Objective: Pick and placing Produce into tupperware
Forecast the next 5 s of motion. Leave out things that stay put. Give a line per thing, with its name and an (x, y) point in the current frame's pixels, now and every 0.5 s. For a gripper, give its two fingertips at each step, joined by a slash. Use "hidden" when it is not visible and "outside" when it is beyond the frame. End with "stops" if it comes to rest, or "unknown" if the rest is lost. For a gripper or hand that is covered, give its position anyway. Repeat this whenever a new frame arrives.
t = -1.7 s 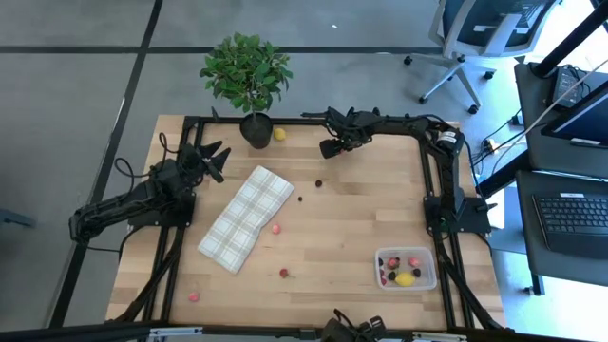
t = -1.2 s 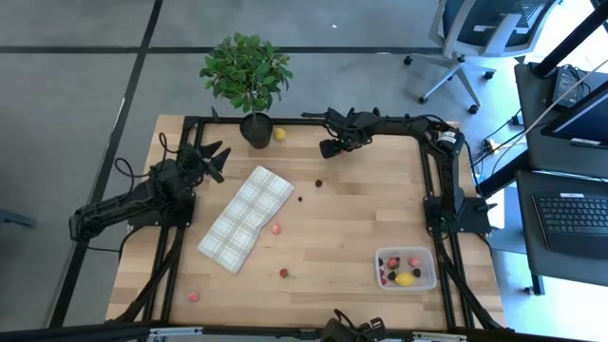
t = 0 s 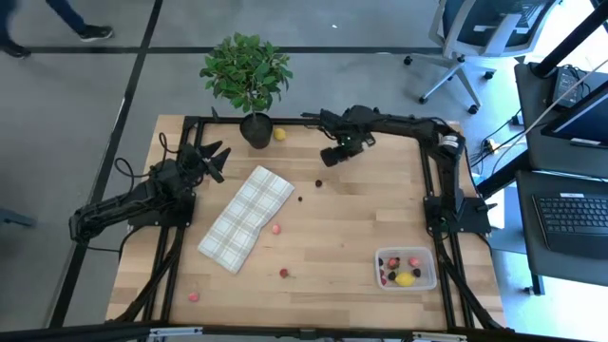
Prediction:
robot's right gripper: (343, 160)/(349, 157) (372, 214)/(379, 211) (391, 272)/(400, 272) (393, 274)/(401, 273) (392, 275)/(406, 272) (367, 239)/(381, 235) (327, 179)/(337, 169) (314, 186)/(320, 174) stops

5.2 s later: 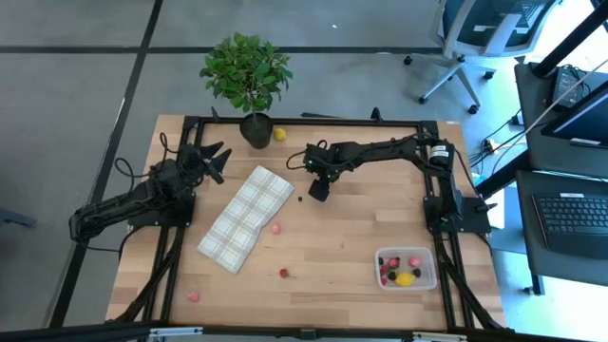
robot's left gripper: (224, 143)/(231, 150) (224, 143)/(231, 150) (224, 143)/(231, 150) (224, 143)/(231, 150) (224, 143)/(231, 150) (224, 143)/(231, 150) (226, 144)/(228, 155) (233, 155)/(232, 171) (271, 188)/(269, 204) (284, 234)/(281, 251) (287, 260)/(284, 275)
robot's right gripper: (318, 187)/(324, 176) (320, 185)/(324, 178) (323, 189)/(326, 184) (351, 228)/(357, 223) (385, 273)/(392, 270) (392, 272)/(401, 269) (394, 272)/(408, 263) (367, 197)/(379, 183) (370, 205)/(377, 190) (373, 191)/(377, 178) (373, 189)/(377, 177)

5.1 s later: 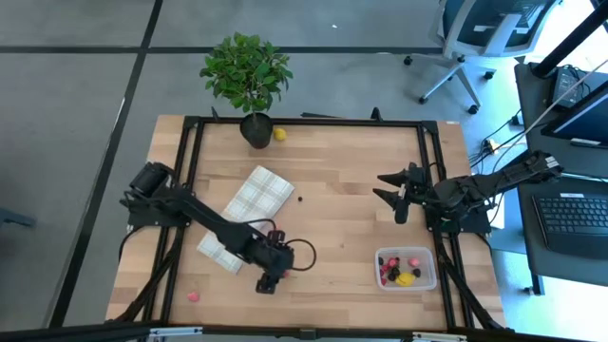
red cherry: (284, 273) hidden hidden hidden hidden hidden hidden hidden hidden (417, 213) (417, 213)
robot's left gripper: (287, 260)/(284, 276) (286, 261)/(283, 277) (286, 264)/(285, 279) (286, 264)/(285, 280) (285, 263)/(284, 274) (289, 267)/(288, 273) (303, 242)/(303, 245) (307, 224)/(307, 225) (308, 222)/(308, 224) (298, 190)/(299, 194) (256, 165)/(257, 167)
robot's right gripper: (373, 190)/(377, 177) (373, 190)/(377, 177) (373, 190)/(378, 177) (373, 190)/(378, 177) (373, 191)/(378, 178) (373, 190)/(378, 179) (374, 188)/(375, 182) (373, 190)/(375, 183) (383, 189)/(388, 177) (391, 197)/(400, 189) (393, 200)/(403, 191)

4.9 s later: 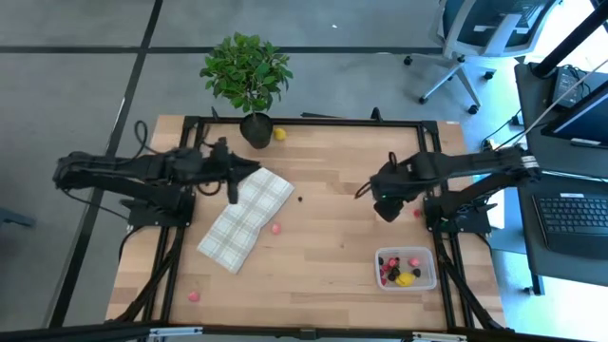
robot's left gripper: (260, 163)/(260, 165) (251, 174)/(251, 175) stops
robot's right gripper: (391, 201)/(401, 192) (396, 202)/(407, 186) (410, 216)/(422, 200) (415, 220)/(422, 202) (416, 220)/(420, 202) (417, 222)/(420, 204) (416, 224)/(418, 211) (422, 224)/(424, 213) stops

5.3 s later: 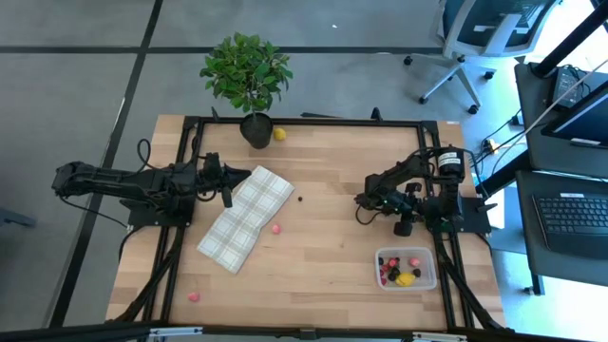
robot's left gripper: (251, 172)/(251, 172) (250, 171)/(251, 173) (250, 171)/(251, 173) (251, 172)/(251, 172) (251, 172)/(251, 172) (250, 171)/(251, 173) (253, 177)/(254, 183) (256, 177)/(257, 190) (261, 186)/(261, 199) (270, 211)/(267, 224) (277, 225)/(274, 237)
robot's right gripper: (424, 221)/(425, 216) (414, 215)/(414, 215) (413, 211)/(413, 211) (394, 229)/(394, 229) (406, 265)/(406, 265) (409, 270)/(410, 265) (361, 232)/(364, 217) (313, 213)/(317, 198) (305, 205)/(309, 193) (306, 199)/(310, 188) (306, 206)/(309, 194)

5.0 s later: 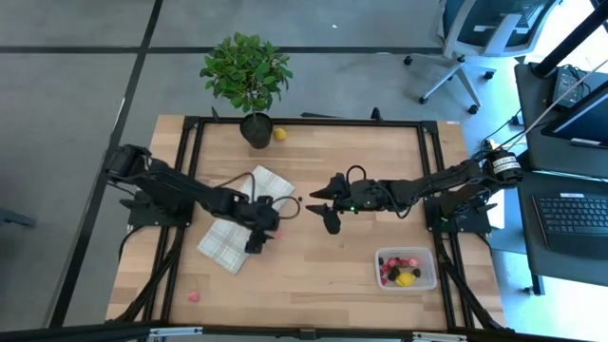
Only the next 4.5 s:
pink strawberry: (275, 229) hidden hidden hidden hidden hidden hidden (302, 216) hidden hidden
robot's left gripper: (277, 225)/(274, 237) (276, 226)/(274, 237) (268, 229)/(267, 240) (263, 230)/(260, 241) (262, 234)/(261, 239) (286, 223)/(286, 228) (304, 213)/(304, 218) (310, 207)/(310, 213) (314, 204)/(315, 211) (314, 209)/(315, 216)
robot's right gripper: (306, 206)/(309, 194) (306, 209)/(309, 198) (307, 210)/(310, 198) (307, 210)/(310, 198) (308, 210)/(312, 200) (309, 224)/(312, 217) (308, 217)/(312, 211) (307, 213)/(312, 207) (306, 211)/(311, 206) (309, 216)/(310, 214)

